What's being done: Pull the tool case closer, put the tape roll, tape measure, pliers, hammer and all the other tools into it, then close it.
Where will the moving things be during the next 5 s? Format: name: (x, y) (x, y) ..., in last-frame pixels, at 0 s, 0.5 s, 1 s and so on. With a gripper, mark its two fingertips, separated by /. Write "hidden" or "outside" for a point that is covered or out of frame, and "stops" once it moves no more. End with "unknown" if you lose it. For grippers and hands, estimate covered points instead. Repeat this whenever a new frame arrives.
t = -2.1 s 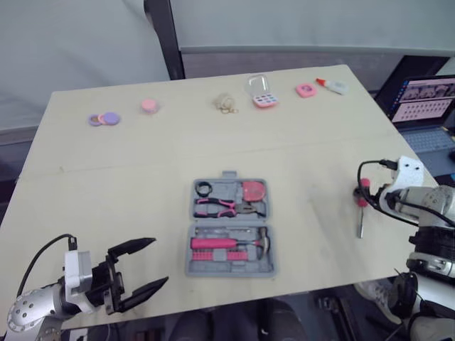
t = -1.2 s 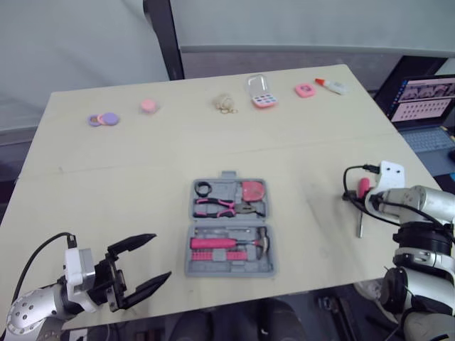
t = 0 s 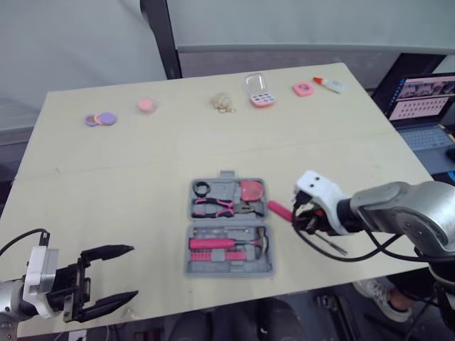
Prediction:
pink-handled screwdriver: (302, 225) (262, 248) (243, 256) (229, 262) (225, 264) (221, 266) (219, 265) (218, 263) stops
left gripper: (134, 248)/(139, 291) (120, 261)/(124, 309) (120, 263)/(123, 310) (120, 266)/(124, 313) (123, 270)/(126, 318) (126, 274)/(128, 322) (129, 275)/(132, 324) (132, 276)/(135, 325) (134, 271)/(137, 320) (131, 265)/(134, 312) (129, 263)/(132, 309)
right gripper: (300, 228)/(305, 222) (261, 252)/(264, 245) (244, 262)/(246, 254) (231, 268)/(233, 260) (225, 270)/(226, 261) (218, 271)/(219, 263) (214, 276)/(217, 260) (212, 282)/(217, 255) (213, 269)/(216, 251) (208, 257)/(208, 254) (204, 258)/(204, 256)

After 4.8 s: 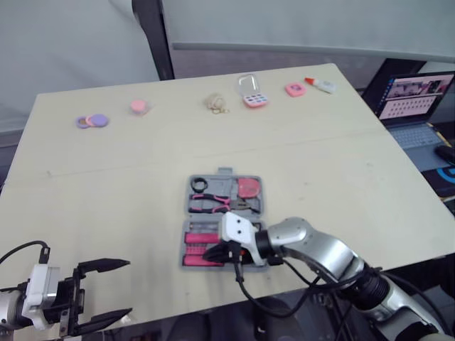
left gripper: (130, 262)/(132, 309) (129, 263)/(131, 310) (128, 262)/(129, 308) (128, 261)/(129, 308) (129, 262)/(130, 309) (129, 263)/(130, 310) (141, 240)/(146, 281) (140, 213)/(153, 244) (153, 217)/(157, 224) (178, 217)/(180, 220) (188, 216)/(188, 218)
right gripper: (203, 258)/(203, 256) (207, 259)/(207, 257) (209, 261)/(209, 259) (209, 261)/(209, 259) (208, 261)/(208, 258) (208, 260)/(208, 258) (212, 249)/(212, 247) (273, 241)/(273, 239) (308, 252)/(308, 250) (303, 236)/(303, 234) (281, 224)/(281, 222)

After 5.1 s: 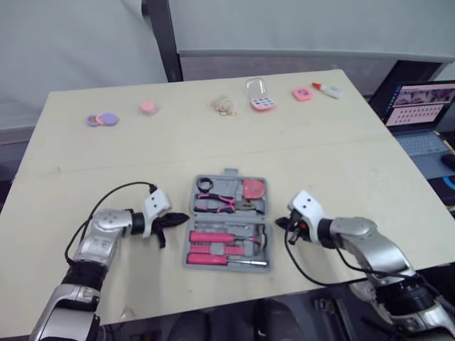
pink-handled screwdriver: (222, 260) (222, 260) (222, 273) (222, 286) (223, 293) stops
gray tool case: (229, 223) (229, 223) (227, 233) (225, 243) (224, 248) stops
black tape roll: (205, 185) (205, 185) (199, 194) (193, 204) (191, 209) stops
pink tape measure: (253, 189) (253, 189) (249, 196) (244, 203) (243, 206) stops
pink and black pliers: (225, 204) (225, 204) (221, 213) (217, 223) (216, 228) stops
pink-handled hammer: (230, 237) (230, 237) (228, 249) (226, 260) (226, 265) stops
left gripper: (189, 216)/(189, 218) (196, 214)/(196, 216) (192, 226)/(192, 229) (189, 239)/(189, 241) (188, 245)/(188, 247) (183, 245)/(183, 248) (159, 244)/(159, 246) (184, 280)/(185, 283) (193, 280)/(193, 283) (200, 283)/(200, 286) (203, 285)/(203, 288)
right gripper: (275, 222)/(275, 220) (262, 220)/(262, 217) (260, 227)/(260, 224) (258, 234)/(258, 232) (257, 237)/(257, 235) (260, 238)/(260, 235) (272, 232)/(272, 230) (279, 205)/(279, 202) (272, 205)/(272, 202) (262, 202)/(263, 202) (249, 202)/(254, 203)

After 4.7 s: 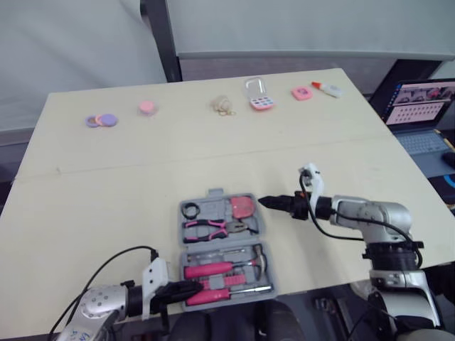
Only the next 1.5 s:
gray tool case: (225, 249) (223, 250) (221, 251) (227, 267)
right gripper: (258, 200)/(260, 202) (243, 202)/(250, 203) (238, 210)/(249, 203) (266, 270)/(271, 244)

